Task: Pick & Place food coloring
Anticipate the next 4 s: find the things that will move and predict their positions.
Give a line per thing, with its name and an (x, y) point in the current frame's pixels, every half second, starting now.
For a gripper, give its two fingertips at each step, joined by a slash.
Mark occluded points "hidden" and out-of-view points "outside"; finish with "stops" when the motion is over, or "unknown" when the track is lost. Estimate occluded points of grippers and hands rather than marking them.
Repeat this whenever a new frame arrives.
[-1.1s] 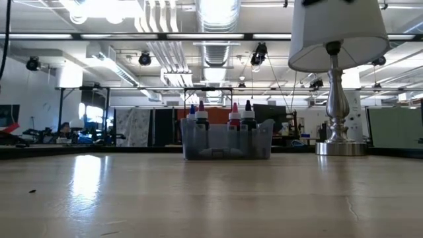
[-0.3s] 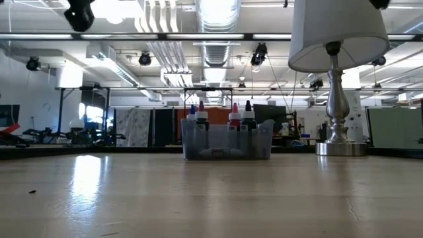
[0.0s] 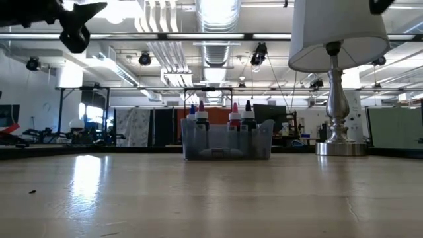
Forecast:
robot's left gripper: (109, 3)/outside (101, 34)/(96, 17) (103, 64)/(99, 50) (105, 60)/(97, 52) (106, 70)/(98, 62) stops
robot's right gripper: outside (344, 12)/(344, 23) (339, 16)/(339, 25) (338, 17)/(338, 26) (338, 17)/(338, 26) (364, 6)/(346, 20) (357, 42)/(341, 52) stops

